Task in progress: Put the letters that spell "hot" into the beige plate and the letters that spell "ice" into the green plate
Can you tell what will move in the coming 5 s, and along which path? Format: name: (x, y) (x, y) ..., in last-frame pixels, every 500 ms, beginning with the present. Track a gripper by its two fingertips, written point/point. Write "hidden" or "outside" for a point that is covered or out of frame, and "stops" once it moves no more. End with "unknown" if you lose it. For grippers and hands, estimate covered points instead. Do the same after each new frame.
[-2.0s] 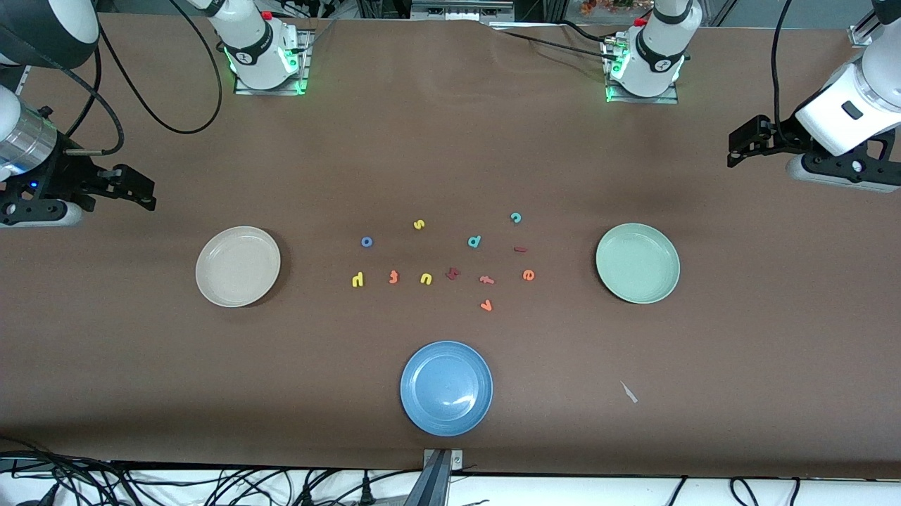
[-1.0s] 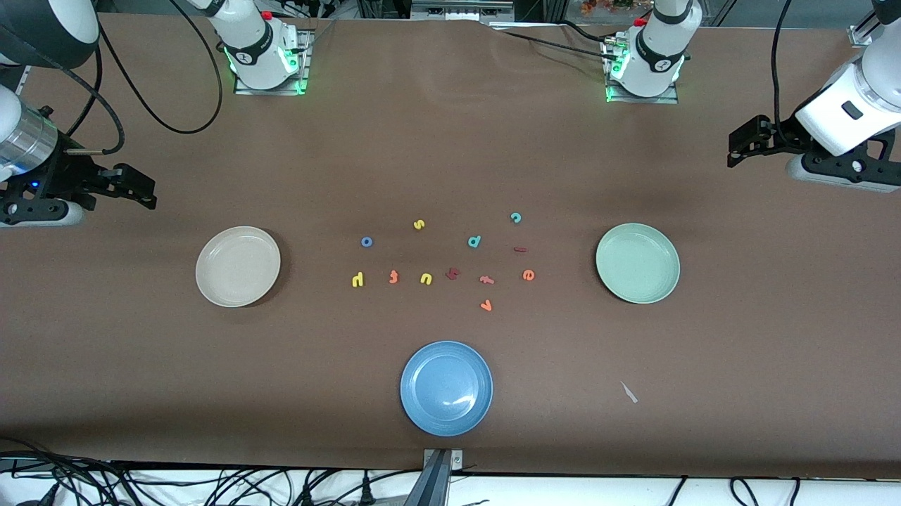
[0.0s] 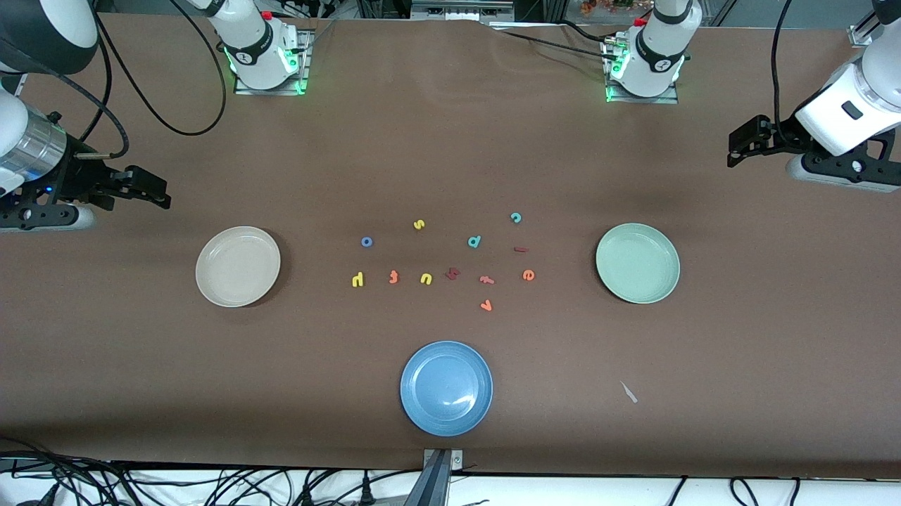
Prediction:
robot's left gripper: (730, 162)/(786, 170) (730, 161)/(785, 169) (729, 159)/(785, 168) (724, 162)/(779, 171) (696, 176)/(747, 187) (631, 198)/(678, 216) (577, 229)/(614, 254) (558, 239)/(582, 271) (530, 242)/(541, 265) (525, 240)/(534, 262) (526, 239)/(535, 261)
robot's right gripper: (115, 205)/(166, 204) (115, 204)/(163, 206) (164, 225)/(213, 224) (233, 232)/(278, 229) (291, 251)/(333, 249) (321, 283)/(359, 280) (333, 292)/(369, 288) (341, 288)/(372, 285) (344, 286)/(369, 284) (348, 285)/(363, 283) (352, 285)/(361, 284)

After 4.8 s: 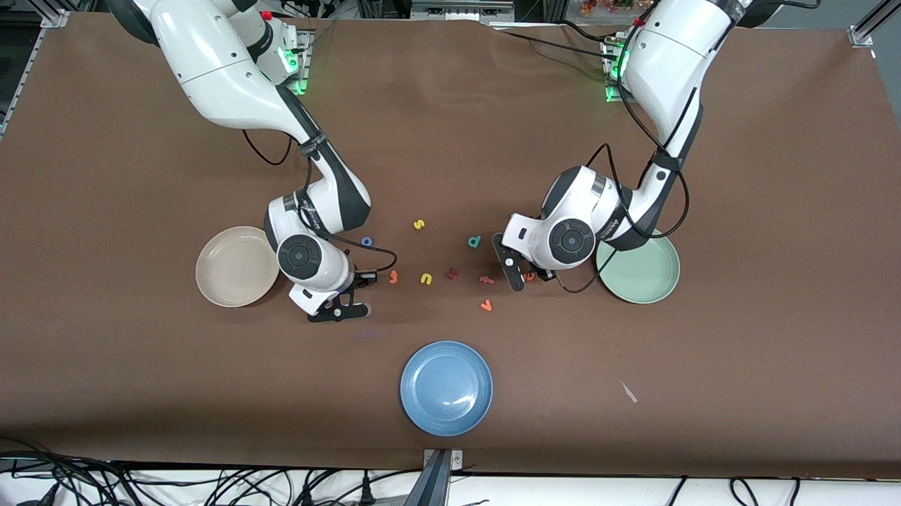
robot's left gripper: (526, 240)/(535, 262) (521, 238)/(529, 260) (514, 234)/(521, 253) (516, 237)/(521, 255) (520, 242)/(522, 252) (522, 248)/(522, 248) (522, 251)/(522, 251) (530, 252)/(530, 252) (522, 236)/(529, 259) stops
robot's right gripper: (351, 285)/(361, 284) (349, 285)/(359, 284) (306, 298)/(316, 295) (267, 300)/(277, 296) (243, 287)/(253, 283) (241, 282)/(267, 272) (286, 262)/(324, 256) (324, 245)/(360, 243) (338, 237)/(373, 237) (342, 237)/(373, 237) (348, 237)/(375, 237)

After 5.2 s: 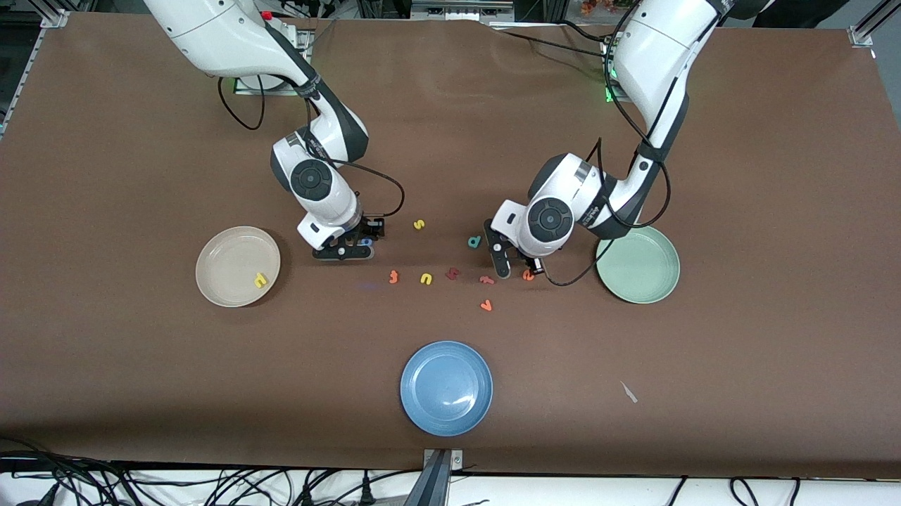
robot's left gripper: (522, 234)/(530, 261) (522, 234)/(530, 261) (518, 232)/(526, 259) (515, 234)/(521, 257) (518, 237)/(523, 256) (520, 247)/(521, 250) (523, 248)/(524, 250) (560, 248)/(561, 251) (622, 254)/(623, 256) (644, 246)/(646, 249) (640, 242)/(650, 259)
robot's right gripper: (350, 238)/(375, 237) (352, 239)/(374, 238) (355, 240)/(373, 240) (360, 239)/(372, 239) (362, 240)/(372, 239) (362, 242)/(372, 242) (328, 253)/(339, 251) (269, 266)/(280, 261) (235, 271)/(245, 265) (246, 268)/(277, 252) (290, 258)/(326, 251)

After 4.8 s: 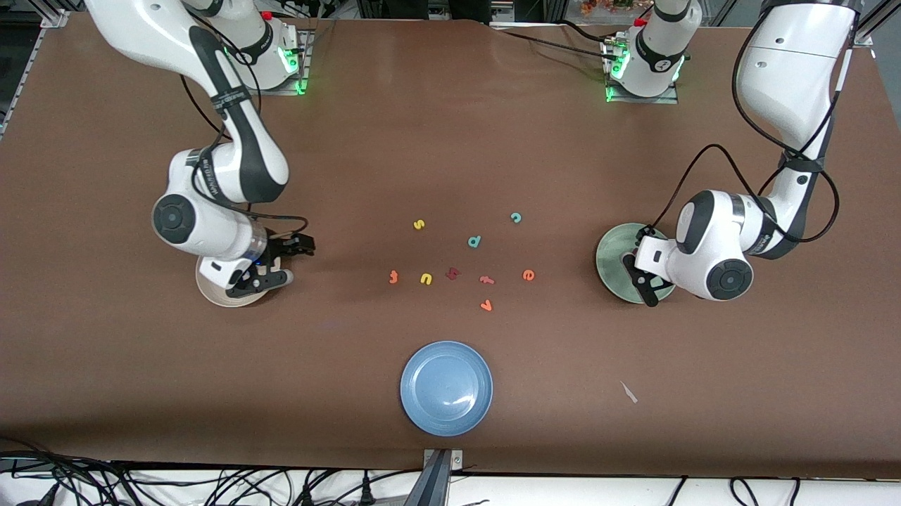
robot's left gripper: (640, 243)/(645, 253) (627, 247)/(655, 272) (592, 250)/(628, 264) (535, 241)/(574, 243) (525, 261)/(559, 262) (517, 271)/(542, 271) (517, 268)/(537, 269) (521, 269)/(536, 270) (526, 272)/(535, 272) (547, 266)/(557, 266) (611, 254)/(621, 257)
robot's right gripper: (272, 262)/(308, 252) (319, 255)/(356, 257) (357, 274)/(393, 278) (367, 276)/(403, 276) (381, 275)/(405, 274) (390, 277)/(398, 276) (389, 279)/(395, 279) (317, 291)/(323, 289) (253, 278)/(260, 276) (227, 269)/(254, 261) (238, 266)/(277, 254)

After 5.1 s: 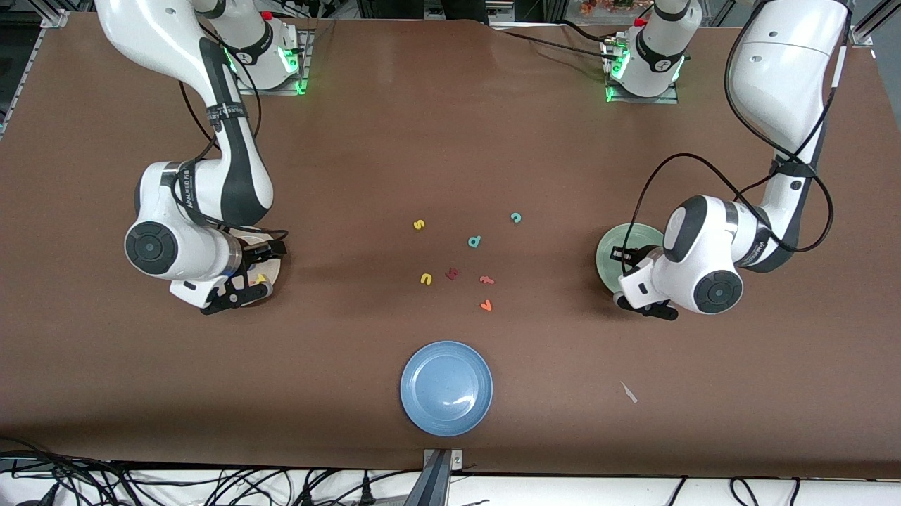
robot's left gripper: (620, 251)/(630, 253) (616, 241)/(626, 244) (598, 235)/(630, 246) (549, 219)/(583, 233) (512, 203)/(545, 216) (512, 207)/(532, 215) (509, 209)/(527, 217) (514, 212)/(523, 216) (518, 218)/(527, 221) (560, 228)/(570, 231) (619, 239)/(628, 242)
robot's right gripper: (238, 266)/(277, 254) (246, 264)/(285, 249) (249, 258)/(290, 243) (208, 256)/(253, 237) (148, 222)/(201, 205) (136, 210)/(189, 195) (116, 192)/(167, 179) (84, 184)/(141, 178) (87, 175)/(144, 169) (86, 180)/(142, 175) (90, 181)/(145, 176)

